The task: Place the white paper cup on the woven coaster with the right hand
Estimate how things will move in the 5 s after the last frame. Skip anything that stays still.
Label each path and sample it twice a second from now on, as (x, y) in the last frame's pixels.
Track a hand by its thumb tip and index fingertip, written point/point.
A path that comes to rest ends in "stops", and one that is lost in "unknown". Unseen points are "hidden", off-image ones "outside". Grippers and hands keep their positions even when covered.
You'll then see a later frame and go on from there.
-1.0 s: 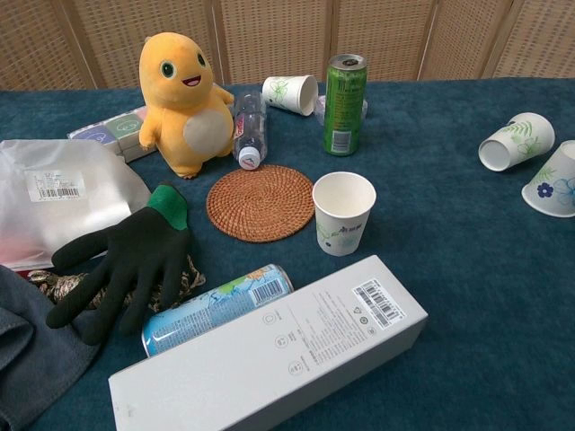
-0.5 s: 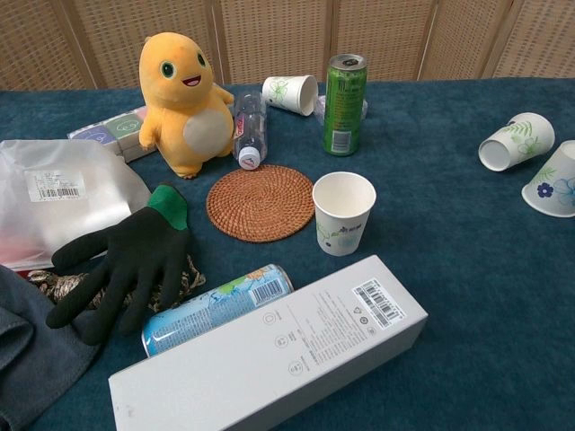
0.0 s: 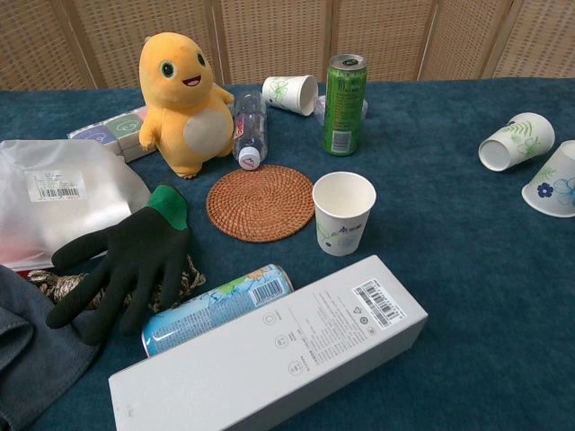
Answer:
white paper cup: (343, 213) (343, 213) (343, 213) (343, 213) (343, 213) (345, 218) (341, 194) (316, 165) (271, 171) (247, 178) (230, 184)
five-fingered robot hand: outside (509, 244)/(456, 124) (437, 251)/(392, 143) (376, 250)/(339, 150) (358, 243)/(330, 144) (359, 236)/(341, 173) (355, 203)/(337, 156) (328, 170)/(314, 126) (281, 175)/(269, 132) (254, 181)/(245, 139) (236, 186)/(230, 145)

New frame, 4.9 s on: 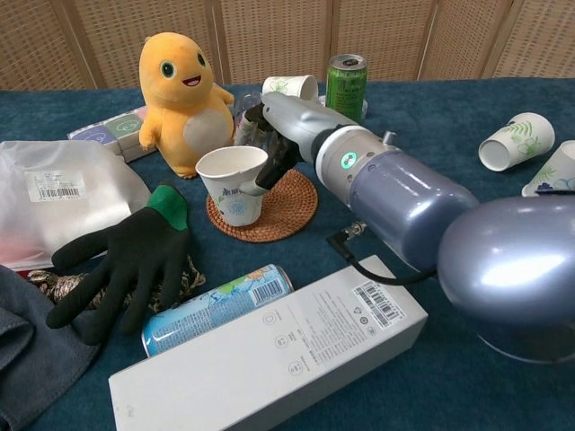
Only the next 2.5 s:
white paper cup: (234, 185) (211, 179) stops
five-fingered robot hand: (241, 188)/(234, 146) (216, 181)/(214, 141) (216, 188)/(217, 113) (244, 154)/(237, 54) (388, 90)/(384, 11) outside

